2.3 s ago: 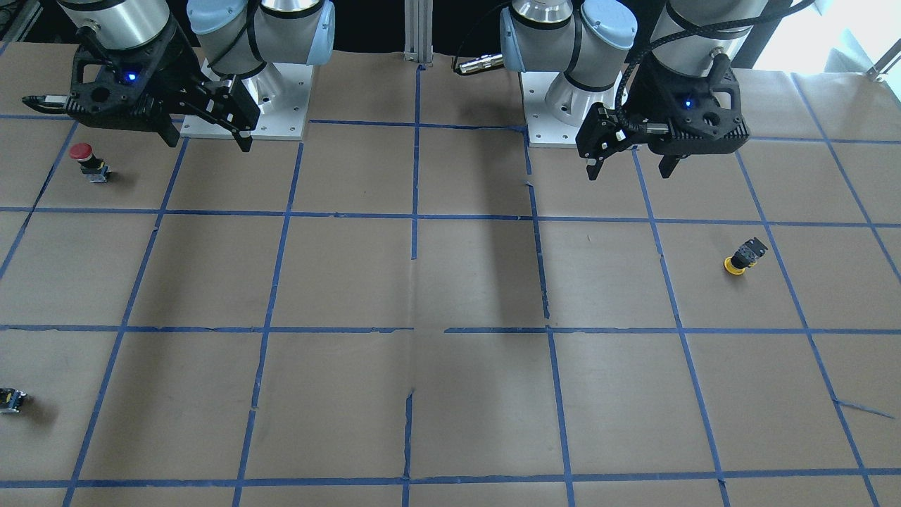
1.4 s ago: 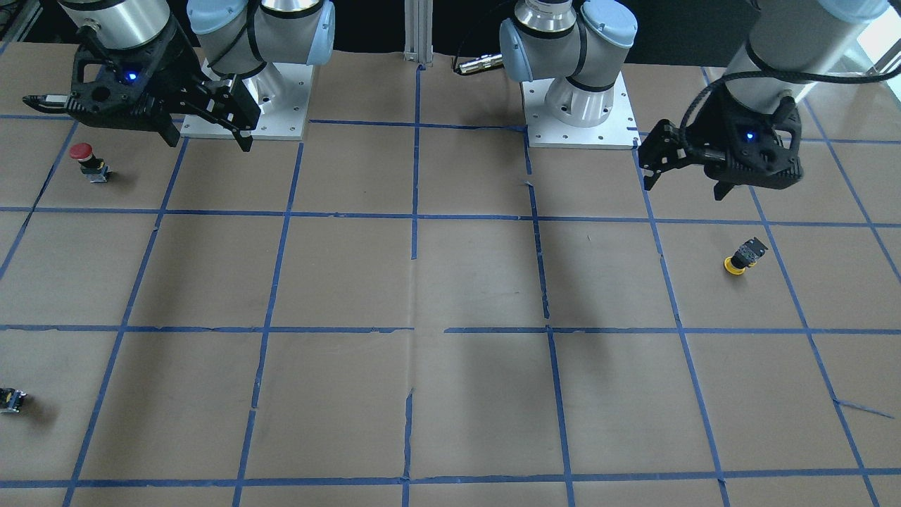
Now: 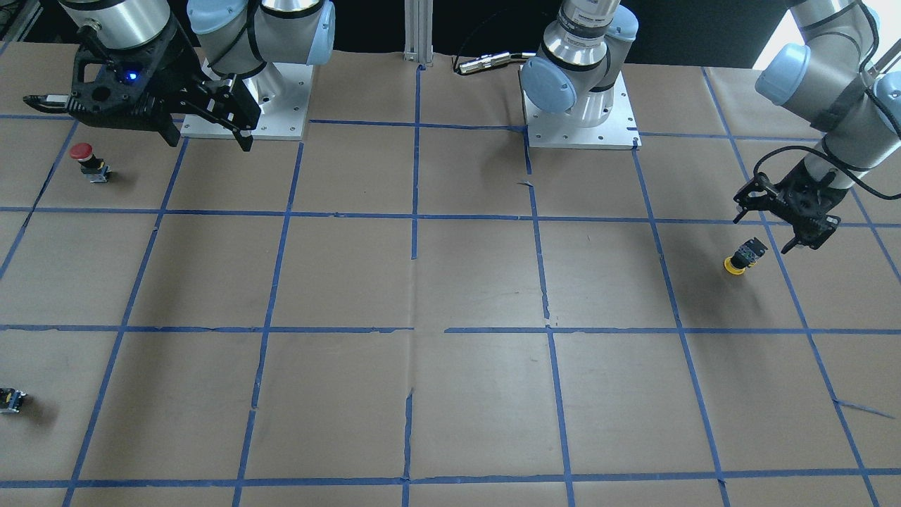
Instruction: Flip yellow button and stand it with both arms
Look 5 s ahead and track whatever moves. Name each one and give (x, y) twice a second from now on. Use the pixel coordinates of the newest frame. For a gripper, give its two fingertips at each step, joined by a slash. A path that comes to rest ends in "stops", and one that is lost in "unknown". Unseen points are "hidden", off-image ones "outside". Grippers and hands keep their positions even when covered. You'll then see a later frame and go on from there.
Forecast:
yellow push button: (745, 256) (745, 256) (745, 256) (741, 253) (736, 248) (730, 243) (663, 225) (581, 204) (518, 175) (472, 138) (426, 102)
robot's left gripper: (780, 249)/(736, 221) (775, 264)/(733, 236) (769, 263)/(732, 237) (764, 264)/(731, 240) (757, 261)/(738, 247) (750, 252)/(732, 238) (677, 231)/(661, 216) (589, 214)/(578, 196) (518, 174)/(513, 152) (459, 132)/(460, 106) (432, 111)/(437, 82)
robot's right gripper: (246, 146)/(180, 141) (247, 146)/(180, 141) (247, 147)/(180, 142) (247, 149)/(181, 145) (263, 148)/(200, 145) (266, 147)/(204, 144) (268, 150)/(209, 141) (295, 161)/(251, 144) (321, 186)/(293, 161) (341, 179)/(321, 148) (378, 151)/(360, 118)

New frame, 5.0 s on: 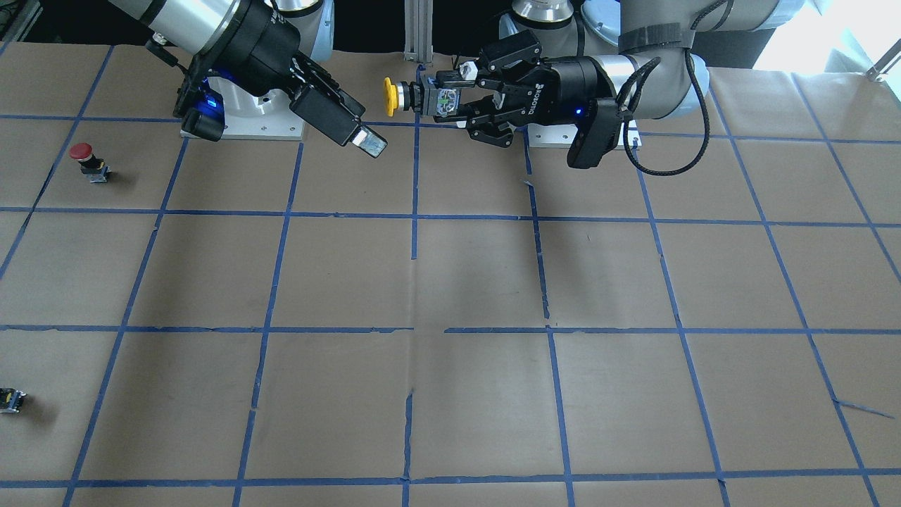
yellow push button: (422, 99) (422, 99) (422, 98) (417, 101) (402, 109) (388, 117) (324, 136) (214, 166) (106, 172) (75, 193) (50, 216)
robot's left gripper: (432, 111)/(436, 82) (431, 111)/(435, 82) (431, 109)/(435, 80) (430, 107)/(435, 78) (430, 105)/(434, 75) (435, 119)/(445, 56) (444, 120)/(442, 57) (481, 162)/(455, 117) (559, 201)/(512, 179) (634, 200)/(568, 197) (668, 189)/(598, 190)
robot's right gripper: (380, 149)/(361, 117) (392, 125)/(375, 94) (401, 110)/(384, 81) (405, 110)/(393, 89) (405, 110)/(398, 96) (392, 121)/(385, 106) (323, 158)/(320, 142) (199, 186)/(190, 172) (102, 178)/(83, 175) (52, 191)/(26, 198) (57, 214)/(30, 226)

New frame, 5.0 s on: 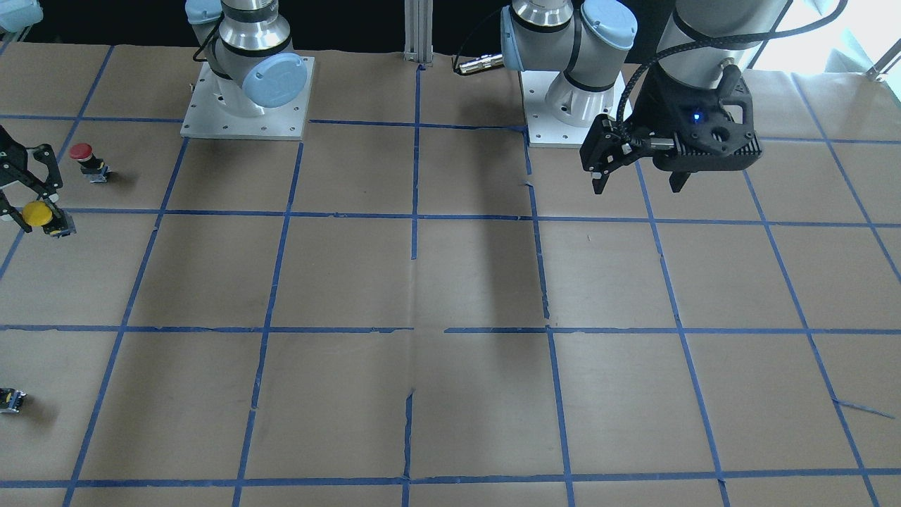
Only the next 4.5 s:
yellow push button: (48, 218) (51, 230) (55, 242) (58, 252) stops
robot's right gripper: (58, 216)/(30, 228) (64, 234)/(39, 248) (68, 244)/(44, 258) (66, 245)/(43, 259) (69, 245)/(44, 261) (39, 225)/outside (41, 196)/outside (108, 173)/(48, 169) (211, 175)/(149, 158) (243, 175)/(180, 157)

